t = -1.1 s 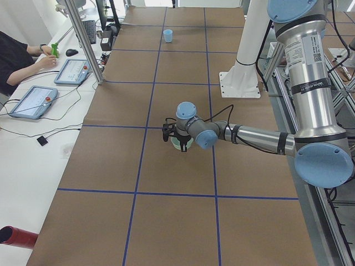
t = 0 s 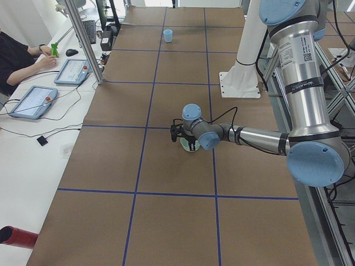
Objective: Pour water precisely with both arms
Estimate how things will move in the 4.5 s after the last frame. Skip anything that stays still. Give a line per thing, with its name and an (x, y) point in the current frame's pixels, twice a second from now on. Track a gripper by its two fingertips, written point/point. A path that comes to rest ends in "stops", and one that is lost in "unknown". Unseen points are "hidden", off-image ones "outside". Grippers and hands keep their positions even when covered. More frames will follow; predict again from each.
robot's left gripper: (191, 149)/(191, 146) (189, 150)/(189, 137) (165, 149)/(169, 135) (137, 152)/(143, 137) (133, 174)/(141, 156) (142, 188)/(149, 169) stops

